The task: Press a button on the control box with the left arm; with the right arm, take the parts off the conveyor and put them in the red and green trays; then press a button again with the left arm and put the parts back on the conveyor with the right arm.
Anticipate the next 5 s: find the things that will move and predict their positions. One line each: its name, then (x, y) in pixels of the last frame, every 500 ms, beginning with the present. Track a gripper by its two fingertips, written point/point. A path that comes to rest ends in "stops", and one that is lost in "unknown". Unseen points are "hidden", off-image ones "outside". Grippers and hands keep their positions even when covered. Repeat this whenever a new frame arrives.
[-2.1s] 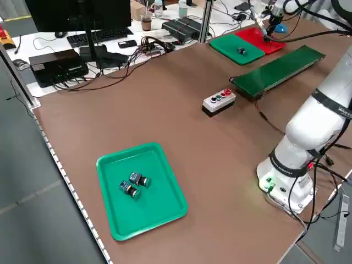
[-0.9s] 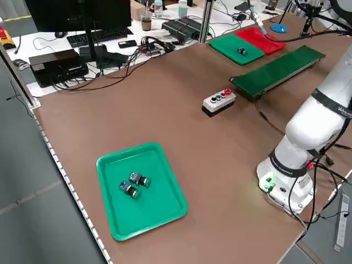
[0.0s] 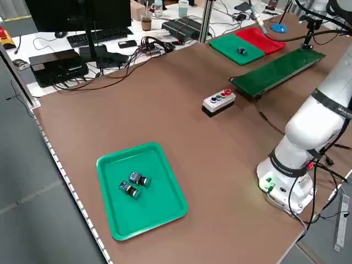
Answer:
black two-finger gripper: (304, 46)/(307, 47) (304, 47)/(307, 48) (304, 48)/(307, 49) (303, 48)/(308, 50) (294, 39)/(299, 41) (281, 25)/(284, 26) (267, 28)/(271, 29) (254, 35)/(260, 37) (241, 42)/(249, 44) (240, 45)/(247, 47) (239, 47)/(245, 50)

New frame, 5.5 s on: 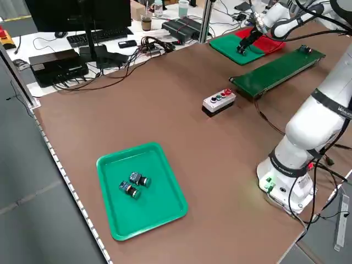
small black push-button part with green cap: (242, 52) (242, 52) (241, 52) (241, 52) (248, 47) (255, 42) (265, 43) (276, 45) (288, 47) (285, 52) (280, 57)
black two-finger gripper: (238, 50)/(243, 52) (238, 50)/(242, 52) (238, 50)/(242, 53) (238, 51)/(241, 53) (244, 46)/(248, 48) (251, 42)/(255, 43) (261, 42)/(266, 44) (273, 44)/(277, 46) (284, 46)/(288, 48) (282, 51)/(285, 53) (276, 56)/(280, 58)

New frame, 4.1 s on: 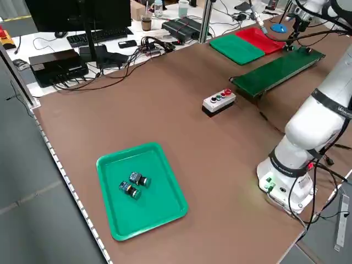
small black push-button part with green cap: (290, 48) (284, 53) (279, 58) (277, 61) (277, 62) (277, 64) stops
black two-finger gripper: (286, 47)/(290, 48) (281, 52)/(284, 54) (275, 57)/(279, 59) (273, 60)/(277, 62) (273, 61)/(277, 63) (273, 62)/(277, 64) (273, 64)/(277, 66) (274, 51)/(279, 53) (278, 19)/(284, 19) outside outside

